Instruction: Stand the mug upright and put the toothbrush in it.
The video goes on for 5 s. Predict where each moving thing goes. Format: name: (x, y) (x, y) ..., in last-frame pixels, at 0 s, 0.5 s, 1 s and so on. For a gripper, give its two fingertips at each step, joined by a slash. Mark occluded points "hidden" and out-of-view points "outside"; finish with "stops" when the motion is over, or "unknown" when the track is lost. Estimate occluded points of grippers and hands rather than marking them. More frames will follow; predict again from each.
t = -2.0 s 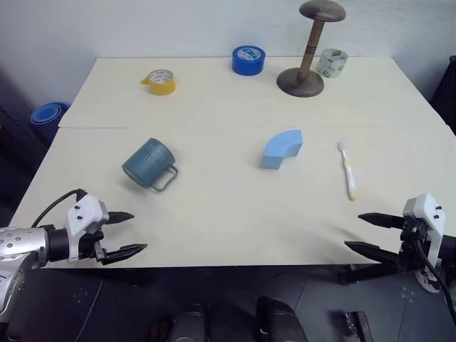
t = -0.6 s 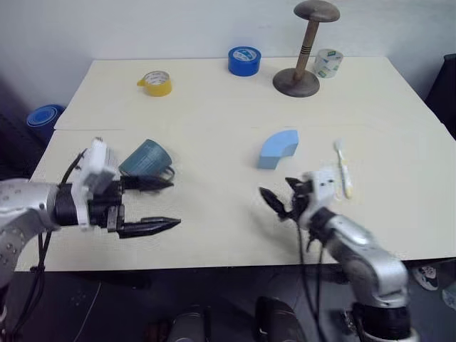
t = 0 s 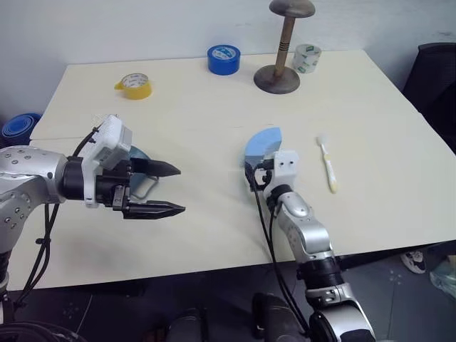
light blue curved block: (263, 148) (262, 143) (304, 153) (372, 176) (413, 199) (411, 205) (415, 210) (414, 209) (409, 208) stops
teal mug: (133, 172) (133, 172) (135, 171) (137, 170) (143, 167) (145, 166) (149, 161) (150, 162) (143, 162) (141, 159) (156, 161)
white and yellow toothbrush: (328, 163) (328, 163) (330, 164) (334, 165) (339, 166) (342, 167) (349, 170) (348, 170) (343, 169) stops
left gripper: (181, 172)/(186, 208) (180, 169)/(186, 205) (191, 170)/(195, 206) (208, 173)/(210, 209) (214, 177)/(215, 211) (187, 173)/(196, 201) (165, 178)/(187, 199) (160, 173)/(183, 192) (156, 175)/(172, 185) (158, 177)/(170, 186) (162, 173)/(171, 180)
right gripper: (246, 162)/(274, 158) (246, 157)/(266, 153) (286, 164)/(304, 160) (350, 183)/(370, 179) (385, 201)/(410, 196) (358, 216)/(392, 192) (308, 218)/(317, 177) (302, 210)/(314, 171) (299, 209)/(313, 171) (297, 203)/(312, 165) (299, 204)/(312, 165)

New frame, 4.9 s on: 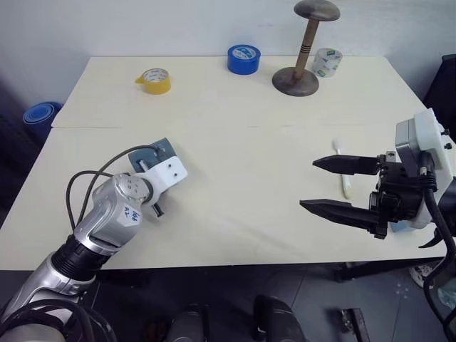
light blue curved block: (408, 207) (415, 210) (420, 214) (421, 214) (421, 214) (418, 212) (415, 210) (411, 205) (411, 204) hidden (405, 200)
teal mug: (155, 162) (164, 157) (228, 139) (261, 154) (258, 162) (254, 160) (253, 160) (248, 158) (247, 158) (239, 158) (237, 158)
white and yellow toothbrush: (343, 169) (349, 171) (354, 172) (355, 172) (355, 172) (351, 171) (349, 170) (344, 167) (340, 167) (312, 124) (242, 90)
left gripper: (158, 175)/(167, 182) (178, 164)/(187, 169) (236, 156)/(240, 160) (268, 172)/(272, 175) (269, 183)/(274, 187) (246, 182)/(259, 200) (203, 169)/(206, 204) (204, 156)/(206, 197) (207, 149)/(210, 190) (190, 133)/(198, 170) (171, 122)/(183, 154)
right gripper: (299, 202)/(312, 163) (300, 211)/(312, 172) (308, 199)/(326, 169) (311, 197)/(331, 169) (311, 197)/(334, 171) (314, 198)/(336, 173) (329, 176)/(357, 166) (326, 162)/(353, 159) (328, 161)/(342, 159) (303, 122)/(314, 119) (233, 87)/(244, 85)

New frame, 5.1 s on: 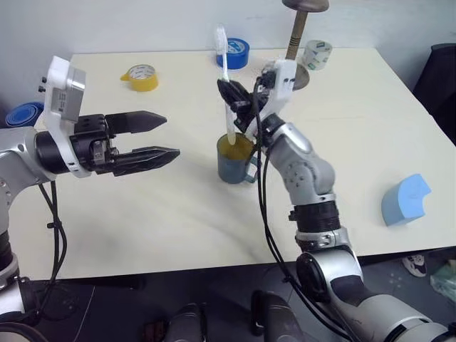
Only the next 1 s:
light blue curved block: (405, 200) (393, 193) (406, 201)
teal mug: (237, 158) (227, 160) (238, 159)
white and yellow toothbrush: (226, 84) (222, 133) (234, 135)
left gripper: (167, 120)/(180, 152) (163, 116)/(177, 149) (161, 143)/(170, 175)
right gripper: (217, 81)/(228, 80) (209, 106)/(224, 101) (314, 165)/(326, 139)

